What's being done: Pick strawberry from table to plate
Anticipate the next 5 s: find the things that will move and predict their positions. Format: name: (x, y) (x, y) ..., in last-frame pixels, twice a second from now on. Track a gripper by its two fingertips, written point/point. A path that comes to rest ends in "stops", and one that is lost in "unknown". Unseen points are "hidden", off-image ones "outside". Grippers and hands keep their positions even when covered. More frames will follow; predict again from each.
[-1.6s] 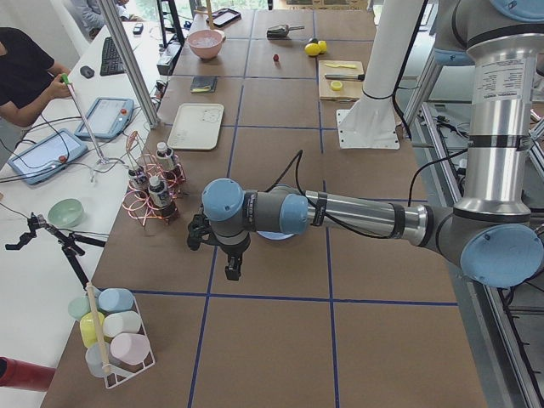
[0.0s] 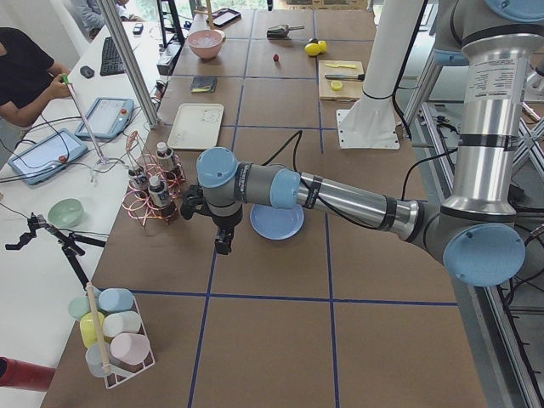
blue plate: (277, 220) (277, 220) (277, 220) (277, 220) (277, 220) (276, 210) (275, 189) (275, 164) (279, 123) stops
left gripper: (222, 253)/(224, 249) (233, 248)/(236, 244) (244, 243)/(248, 238) (252, 241)/(255, 237) (253, 243)/(257, 239) (254, 236)/(257, 232) (254, 216)/(257, 212) (257, 191)/(259, 187) (269, 146)/(270, 142) (272, 144)/(273, 140) (275, 141)/(276, 138)

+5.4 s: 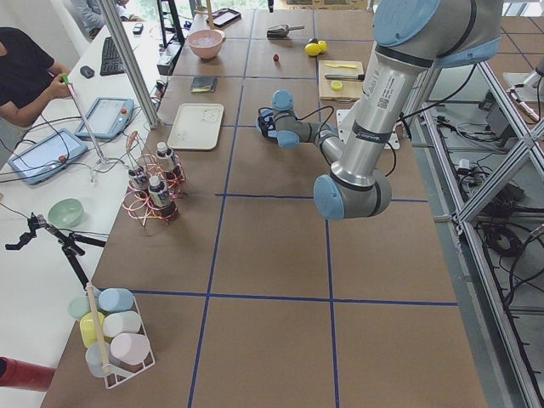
red strawberry: (276, 58) (276, 58) (276, 58) (276, 58) (276, 58) (276, 58) (276, 58) (276, 59) (273, 68) (270, 77) (268, 82)
left gripper: (277, 139)/(278, 136) (277, 140)/(278, 136) (277, 140)/(277, 136) (275, 139)/(276, 134) (276, 138)/(277, 133) (276, 137)/(277, 132) (276, 137)/(277, 132) (275, 139)/(276, 134) (270, 147)/(271, 143) (264, 156)/(266, 152) (259, 164)/(261, 161)
right gripper: (271, 13)/(271, 11) (271, 15)/(271, 13) (271, 20)/(271, 18) (270, 31)/(270, 28) (273, 44)/(273, 41) (275, 56)/(275, 53) (276, 62)/(276, 59) (275, 63)/(275, 60) (272, 71)/(272, 68) (269, 79)/(269, 76) (269, 90)/(269, 88)

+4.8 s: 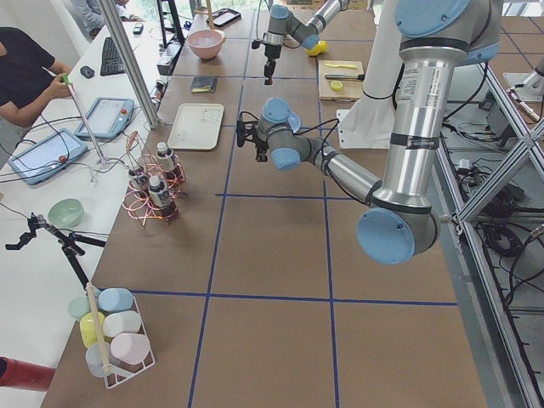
red strawberry: (268, 82) hidden hidden hidden hidden hidden hidden hidden hidden hidden (279, 124)
left gripper: (261, 161)/(263, 158) (256, 169)/(258, 166) (252, 174)/(254, 171) (252, 174)/(254, 171) (252, 174)/(254, 171) (252, 174)/(254, 171) (253, 175)/(254, 172) (253, 177)/(255, 174) (245, 195)/(247, 191) (231, 222)/(233, 218) (221, 242)/(223, 238)
right gripper: (268, 84)/(268, 82) (271, 102)/(271, 99) (275, 116)/(275, 113) (277, 121)/(277, 119) (278, 124)/(278, 122) (279, 126)/(279, 122) (277, 113)/(277, 109) (275, 93)/(275, 89) (270, 66)/(270, 63) (263, 36)/(264, 33) (259, 16)/(259, 14)

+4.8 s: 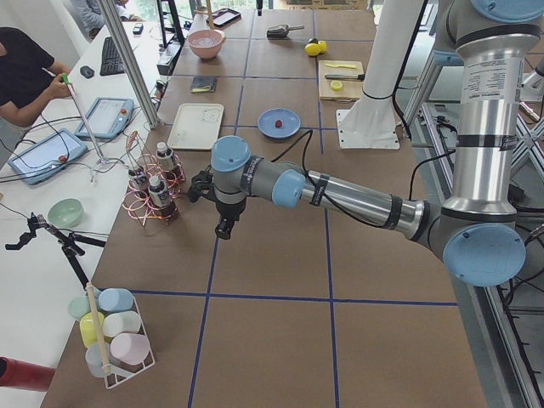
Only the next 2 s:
left gripper: (222, 239)/(224, 235) (219, 247)/(221, 243) (217, 255)/(219, 251) (221, 264)/(223, 260) (225, 272)/(227, 268)

